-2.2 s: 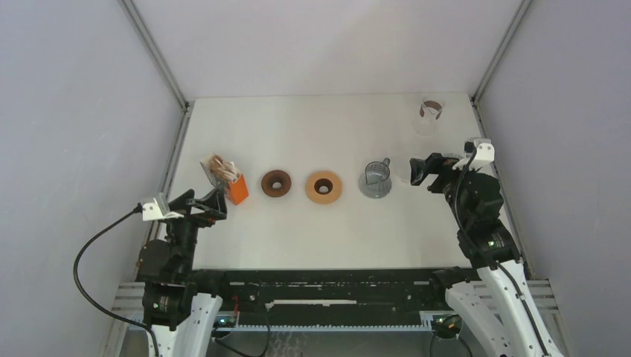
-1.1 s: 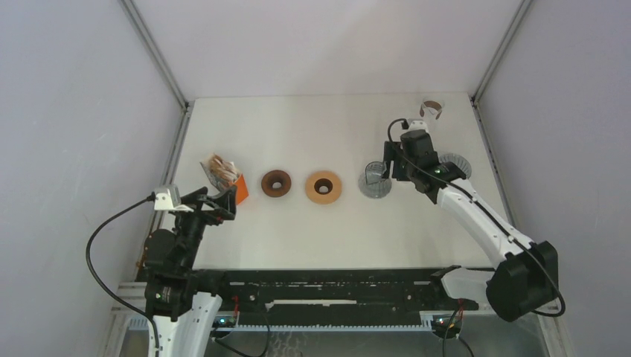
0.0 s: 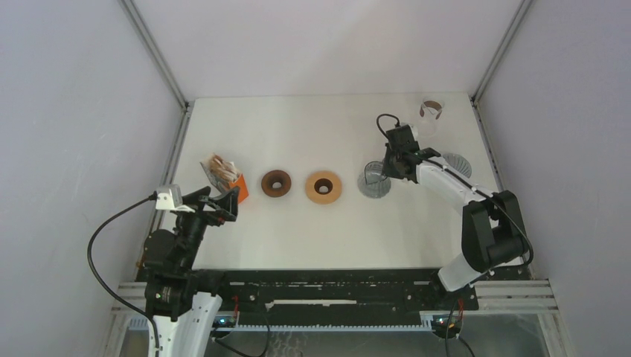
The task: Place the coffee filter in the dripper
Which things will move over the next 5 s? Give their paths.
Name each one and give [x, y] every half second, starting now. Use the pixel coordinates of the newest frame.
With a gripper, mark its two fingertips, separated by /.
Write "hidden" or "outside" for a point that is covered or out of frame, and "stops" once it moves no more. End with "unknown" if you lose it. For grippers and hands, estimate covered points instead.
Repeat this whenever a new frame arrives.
grey glass carafe: [376, 179] [372, 184] [359, 196] [336, 220] [322, 228] stops
robot's left gripper: [211, 186]/[236, 185] [212, 185]/[237, 185] [215, 184]/[240, 185] [229, 184]/[252, 185] [241, 191]/[263, 192] [261, 204]/[279, 205] [276, 212]/[294, 214] [278, 209]/[297, 209] [276, 207]/[295, 206] stops
robot's right gripper: [386, 172]/[390, 172] [386, 176]/[386, 176] [373, 185]/[373, 185] [340, 205]/[340, 205] [323, 211]/[323, 211] [320, 212]/[323, 205] [331, 189]/[343, 179] [342, 186]/[356, 187] [337, 186]/[349, 192] [331, 184]/[339, 190] [331, 184]/[331, 184]

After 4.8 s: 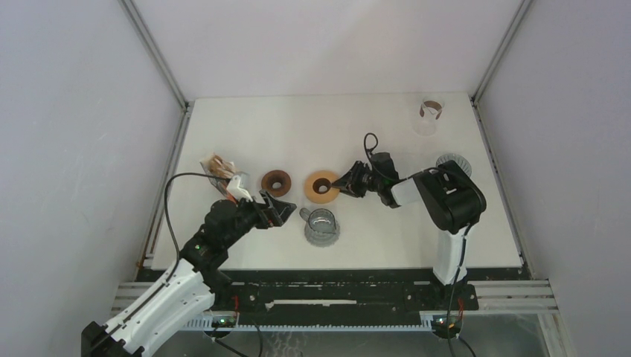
light wooden ring: [321, 186] [320, 185] [325, 173] [327, 185] [323, 202] [320, 218] stops
robot's left gripper: [275, 206]/[294, 204] [275, 206]/[294, 204] [274, 204]/[292, 201] [274, 202]/[290, 199] [277, 206]/[291, 202] [279, 209]/[293, 204] [282, 211]/[297, 207] [284, 213]/[298, 208] stops
robot's right gripper: [332, 185]/[334, 188] [333, 182]/[333, 182] [341, 166]/[341, 166] [340, 181]/[340, 181] [329, 208]/[329, 208] [332, 213]/[332, 213] [332, 211]/[332, 211] [335, 213]/[339, 215] [333, 216]/[338, 218] [332, 216]/[340, 219] [325, 224]/[343, 217]

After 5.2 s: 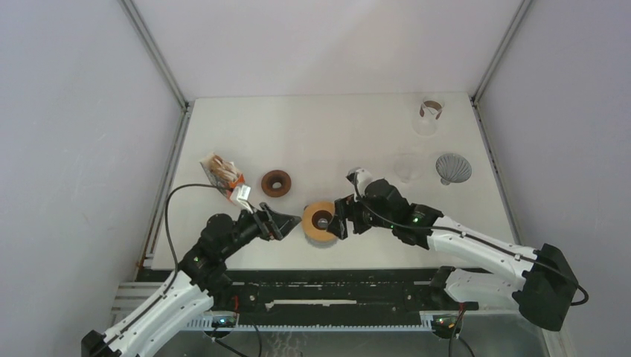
grey glass carafe: [321, 229] [321, 229] [322, 228] [322, 227] [325, 222] [331, 212] [337, 204] [340, 201] [339, 201] [339, 197] [339, 192]
light wooden ring: [322, 221] [322, 221] [323, 221] [323, 220] [326, 215] [332, 203] [339, 195] [342, 192] [341, 192] [341, 188] [340, 182]
robot's left gripper: [285, 216]/[300, 217] [291, 231]/[310, 243] [290, 229]/[312, 244] [294, 225]/[315, 242] [293, 218]/[314, 232] [299, 203]/[320, 216] [304, 190]/[325, 202] [301, 186]/[322, 199] [284, 191]/[307, 199] [271, 189]/[296, 192] [269, 190]/[292, 191]
robot's right gripper: [328, 227]/[347, 217] [333, 222]/[352, 211] [336, 216]/[356, 205] [342, 207]/[362, 198] [347, 202]/[366, 194] [352, 199]/[371, 191] [356, 199]/[376, 192] [346, 218]/[367, 209] [338, 216]/[357, 209] [340, 207]/[354, 203] [334, 190]/[349, 187]

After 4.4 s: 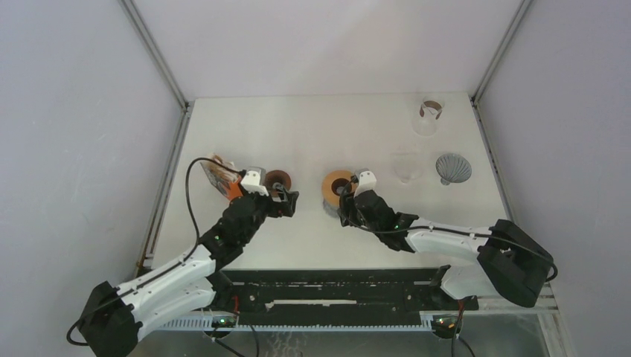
grey glass carafe: [339, 198] [339, 193] [339, 188] stops
light wooden ring: [341, 188] [340, 183] [339, 177] stops
robot's right gripper: [339, 209]/[354, 205] [337, 192]/[350, 189] [342, 194]/[361, 190] [347, 164]/[366, 163] [343, 165]/[363, 163] [348, 169]/[362, 167] [349, 171]/[360, 169] [350, 163]/[368, 160] [405, 157]/[426, 162] [455, 163]/[471, 178] [463, 167]/[473, 180]

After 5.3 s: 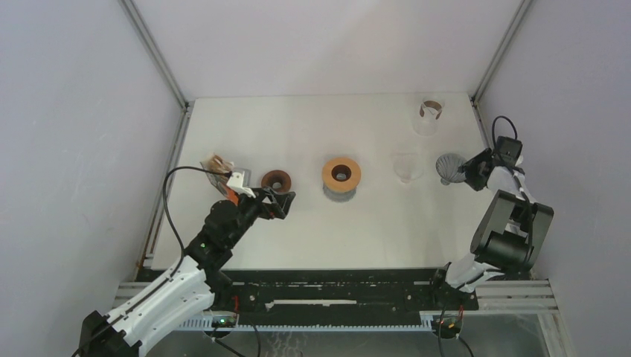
grey ribbed glass dripper: [454, 168] [453, 165] [445, 152] [400, 148] [364, 147] [346, 156] [341, 161] [340, 163] [338, 163] stops
robot's left gripper: [270, 188]/[293, 192] [271, 188]/[293, 192] [271, 189]/[294, 193] [272, 194]/[295, 196] [281, 176]/[303, 176] [300, 160]/[318, 159] [309, 156]/[326, 153] [317, 156]/[330, 153] [323, 162]/[330, 161] stops
robot's right gripper: [461, 171]/[468, 180] [462, 174]/[462, 174] [452, 160]/[452, 160] [406, 155]/[406, 155] [371, 149]/[371, 149] [353, 156]/[353, 156] [350, 161]/[350, 161] [350, 163]/[350, 163] [348, 163]/[348, 163] stops

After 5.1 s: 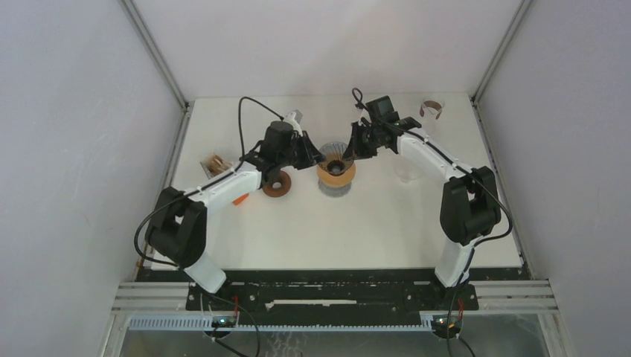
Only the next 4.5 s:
robot's left gripper: [325, 159]/[326, 159] [325, 159]/[326, 159] [325, 159]/[326, 159] [327, 163]/[332, 162] [321, 162]/[332, 160] [314, 154]/[330, 150] [289, 152]/[311, 146] [253, 164]/[277, 154] [217, 173]/[237, 158] [218, 174]/[227, 166]
robot's right gripper: [345, 160]/[345, 160] [345, 160]/[345, 160] [345, 159]/[345, 159] [343, 163]/[347, 163] [342, 164]/[351, 164] [341, 162]/[355, 162] [344, 150]/[364, 150] [348, 164]/[369, 161] [353, 170]/[375, 165] [352, 172]/[373, 168]

